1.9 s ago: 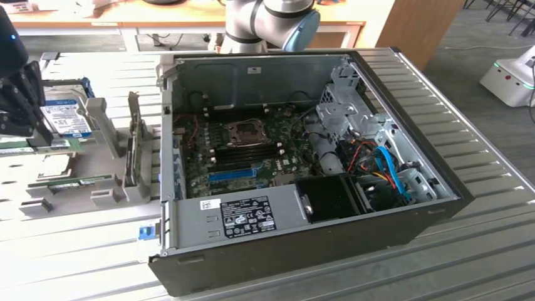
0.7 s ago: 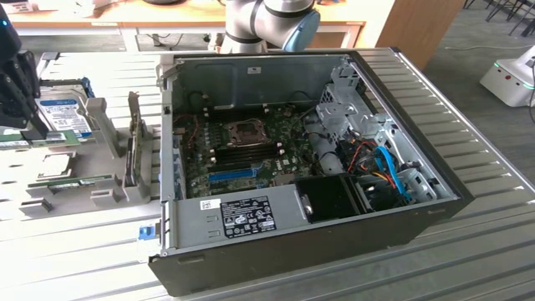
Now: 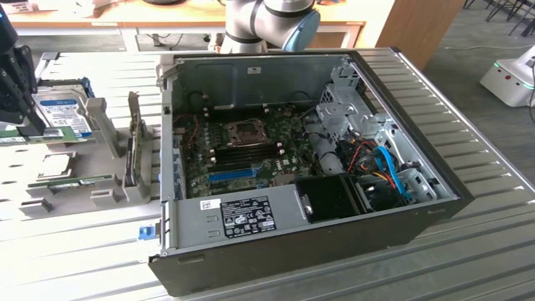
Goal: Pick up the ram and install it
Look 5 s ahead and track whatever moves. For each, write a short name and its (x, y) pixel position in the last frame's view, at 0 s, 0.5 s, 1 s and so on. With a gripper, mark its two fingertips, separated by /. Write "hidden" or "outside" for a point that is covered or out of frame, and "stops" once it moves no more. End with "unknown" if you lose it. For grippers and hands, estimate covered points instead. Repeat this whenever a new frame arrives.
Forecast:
green RAM stick: (18, 137) (16, 135) (15, 133) (14, 132) (14, 132) (14, 132) (14, 132) (15, 132) (20, 132) (26, 131) (34, 130)
black robot gripper: (32, 136)/(33, 133) (30, 134)/(32, 131) (29, 132)/(31, 129) (28, 131)/(30, 128) (28, 131)/(30, 128) (28, 131)/(30, 128) (28, 131)/(30, 128) (29, 131)/(31, 128) (34, 131)/(36, 128) (40, 131)/(42, 127) (49, 130)/(51, 126)

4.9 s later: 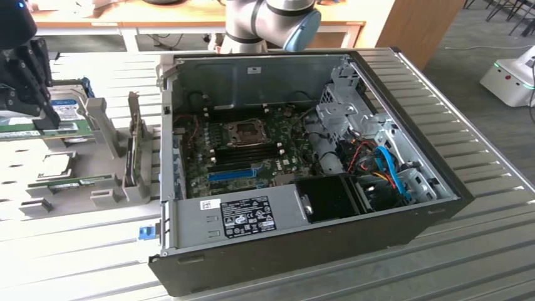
green RAM stick: (32, 130) (41, 130) (49, 130) (59, 129) (68, 128) (78, 128) (88, 127) (98, 126) (108, 125) (118, 125) (127, 124)
black robot gripper: (47, 130)/(48, 126) (57, 129)/(59, 126) (66, 128)/(67, 125) (76, 128)/(77, 124) (86, 126)/(87, 123) (96, 126)/(97, 122) (106, 125)/(107, 122) (115, 125)/(117, 121) (125, 124)/(126, 120) (135, 123)/(136, 120) (144, 122)/(145, 119)

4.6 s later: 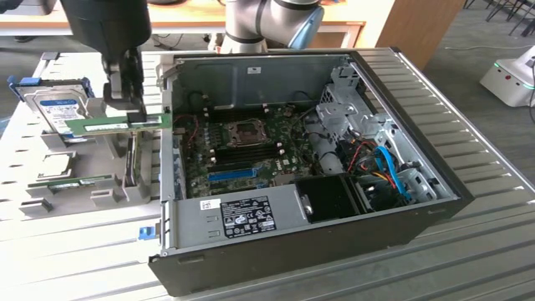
green RAM stick: (120, 125) (128, 124) (137, 123) (146, 122) (155, 122) (164, 121) (174, 120) (184, 119) (193, 118) (203, 117) (212, 117)
black robot gripper: (137, 123)/(138, 120) (146, 122)/(147, 119) (155, 121)/(156, 118) (164, 121)/(165, 117) (173, 120)/(174, 117) (182, 119)/(183, 116) (191, 118)/(192, 115) (201, 117)/(202, 114) (211, 116)/(211, 113) (220, 116)/(220, 112) (230, 115)/(230, 111)

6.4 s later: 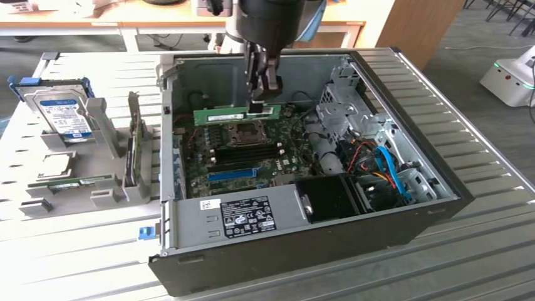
green RAM stick: (237, 115) (239, 114) (240, 113) (241, 112) (241, 110) (241, 108) (240, 105) (239, 103) stops
black robot gripper: (256, 113)/(256, 110) (257, 112)/(257, 109) (258, 111)/(258, 108) (259, 111)/(259, 107) (259, 109)/(259, 105) (259, 106)/(259, 103) (258, 103)/(258, 100) (257, 100)/(257, 98) stops

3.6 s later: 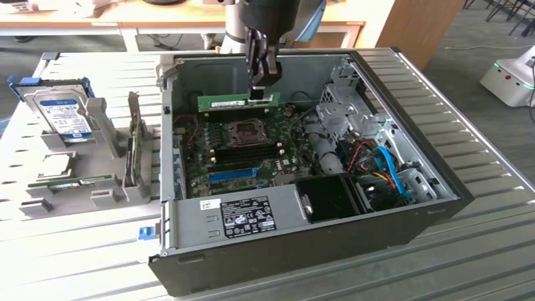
green RAM stick: (239, 102) (239, 101) (238, 100) (238, 100) (239, 100) (239, 101) (240, 102) (242, 102) (246, 101) (249, 101) (252, 101)
black robot gripper: (257, 100)/(257, 97) (256, 99)/(256, 96) (256, 98)/(256, 95) (256, 97)/(256, 95) (256, 98)/(256, 95) (257, 98)/(257, 96) (257, 99)/(257, 97) (259, 99)/(259, 97) (263, 99)/(263, 96) (266, 99)/(266, 96) (269, 99)/(269, 96)

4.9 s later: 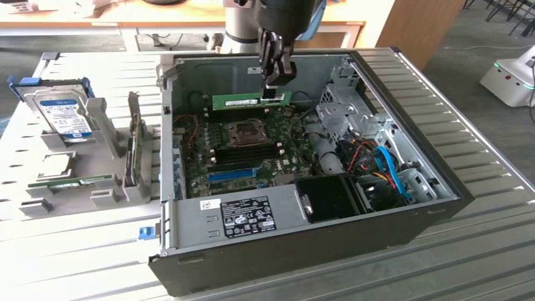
green RAM stick: (252, 101) (252, 102) (252, 102) (252, 103) (252, 104) (252, 106) (252, 109) (251, 111) (251, 113) stops
black robot gripper: (269, 99)/(269, 96) (269, 99)/(269, 97) (269, 100)/(269, 97) (268, 100)/(268, 98) (268, 102)/(268, 99) (268, 104)/(268, 101) (268, 106)/(268, 104) (267, 109)/(267, 106) (267, 111)/(267, 109) (267, 114)/(267, 111) (267, 115)/(267, 113)

